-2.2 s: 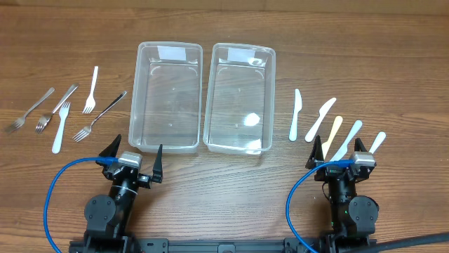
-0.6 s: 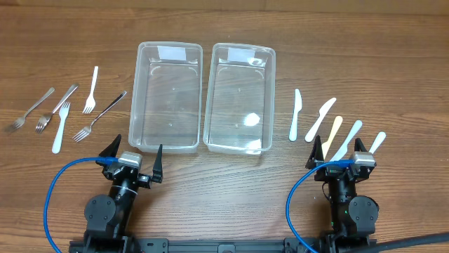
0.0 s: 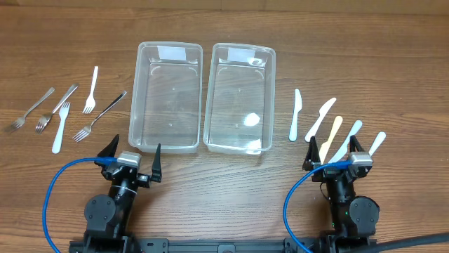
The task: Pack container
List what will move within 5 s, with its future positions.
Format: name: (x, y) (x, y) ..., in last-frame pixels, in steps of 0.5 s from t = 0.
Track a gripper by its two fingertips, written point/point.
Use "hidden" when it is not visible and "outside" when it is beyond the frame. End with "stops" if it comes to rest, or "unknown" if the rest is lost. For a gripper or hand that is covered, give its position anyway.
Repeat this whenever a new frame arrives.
light blue plastic knife: (295, 115) (295, 115) (295, 115) (295, 115) (295, 115) (295, 115) (296, 115) (296, 115) (297, 115) (277, 78) (248, 106)
robot's left gripper: (120, 136)/(158, 145) (102, 147)/(143, 148) (103, 138)/(145, 140) stops
robot's right gripper: (314, 138)/(351, 137) (314, 120)/(349, 125) (305, 89)/(339, 97) (291, 104)/(321, 111) (283, 109)/(314, 113) (282, 112)/(312, 116) (286, 114)/(308, 116) (294, 116)/(302, 117) (296, 115)/(298, 116) (290, 64)/(293, 65) (235, 103)/(251, 102)

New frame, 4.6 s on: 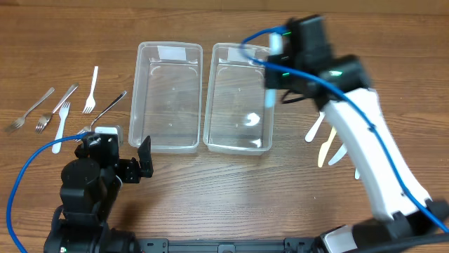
light blue plastic knife: (273, 70) (244, 111) (244, 111) (244, 111) (243, 111) (243, 111) (243, 111) (243, 111) (242, 111) stops
white plastic knife: (321, 119) (321, 119) (321, 119) (321, 119) (320, 119) (318, 118) (313, 109) (288, 84) (248, 117) (255, 124) (255, 124)
robot's right gripper: (273, 70)/(275, 70) (233, 103)/(253, 102) (309, 42)/(335, 55) (315, 99)/(336, 113) (305, 111)/(325, 123) (311, 116)/(321, 122) (314, 118)/(316, 119) (274, 82)/(277, 82) (236, 114)/(252, 112) (332, 63)/(360, 78) (328, 118)/(354, 136)

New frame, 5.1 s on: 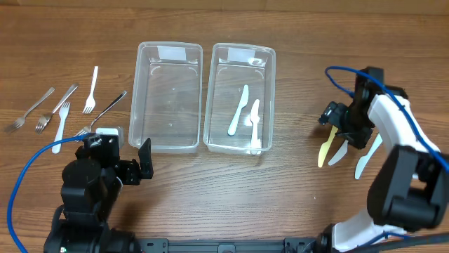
yellow plastic knife: (330, 141) (330, 141) (330, 141) (327, 137) (313, 117) (299, 97) (240, 103) (225, 120) stops
robot's right gripper: (323, 126)/(349, 142) (319, 126)/(345, 141) (318, 124)/(344, 138) (316, 130)/(337, 140) (326, 134)/(329, 135) (314, 103)/(317, 104) (238, 102)/(241, 101) (273, 53)/(310, 63) (354, 91)/(379, 116) (334, 119)/(357, 140) (331, 122)/(355, 142)

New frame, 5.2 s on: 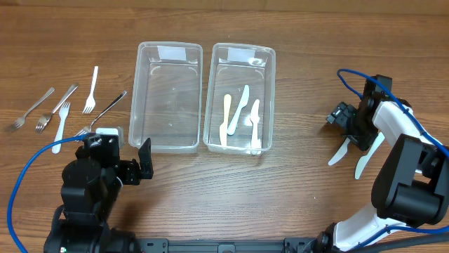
grey-blue plastic knife: (346, 143) (343, 141) (340, 140) (297, 79) (247, 104) (235, 116) (230, 111) stops
robot's right gripper: (332, 123)/(355, 142) (339, 132)/(347, 139) (341, 135)/(343, 137) (308, 71)/(311, 72) (240, 106)/(242, 106) (253, 66)/(286, 71) (386, 106)/(405, 138) (362, 136)/(379, 163) (361, 136)/(378, 163) (365, 143)/(376, 161) (368, 148)/(373, 155)

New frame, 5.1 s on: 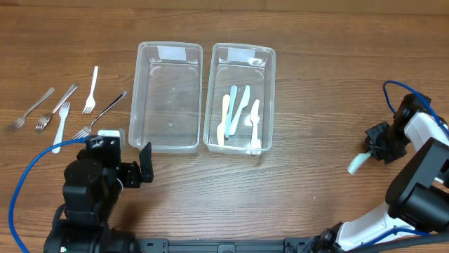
mint plastic knife: (368, 153) (357, 137) (342, 112) (264, 101) (238, 122) stops
robot's left gripper: (108, 143)/(148, 145) (108, 143)/(148, 145) (108, 143)/(148, 145) (108, 143)/(148, 145) (108, 143)/(148, 145) (103, 145)/(145, 146) (74, 102)/(121, 103) (56, 77)/(93, 73) (83, 97)/(113, 94) (94, 95)/(106, 94) (100, 96)/(101, 96)
robot's right gripper: (368, 149)/(372, 155) (369, 149)/(370, 151) (345, 106)/(347, 107) (252, 93)/(254, 93) (235, 114)/(246, 113) (337, 43)/(378, 59) (341, 119)/(373, 141) (330, 132)/(361, 153) stops

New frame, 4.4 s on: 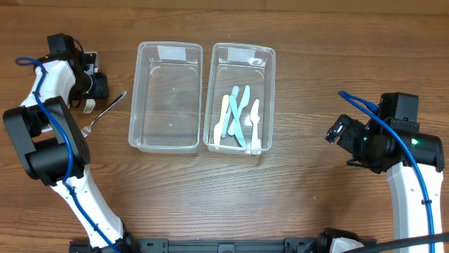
white plastic fork: (92, 91) (96, 86) (126, 74) (171, 79) (177, 107) stops
metal fork: (99, 117) (99, 117) (99, 117) hidden hidden (99, 117) (99, 117) (101, 118) (104, 118) (118, 94) (160, 96)
robot's left gripper: (91, 94)/(108, 92) (100, 96)/(102, 96) (113, 57)/(113, 57) (173, 92)/(173, 92) (159, 89)/(182, 91) (53, 79)/(91, 82) (87, 104)/(116, 116) (101, 115)/(113, 120) (107, 118)/(107, 118) (98, 77)/(98, 77) (178, 83)/(178, 83)

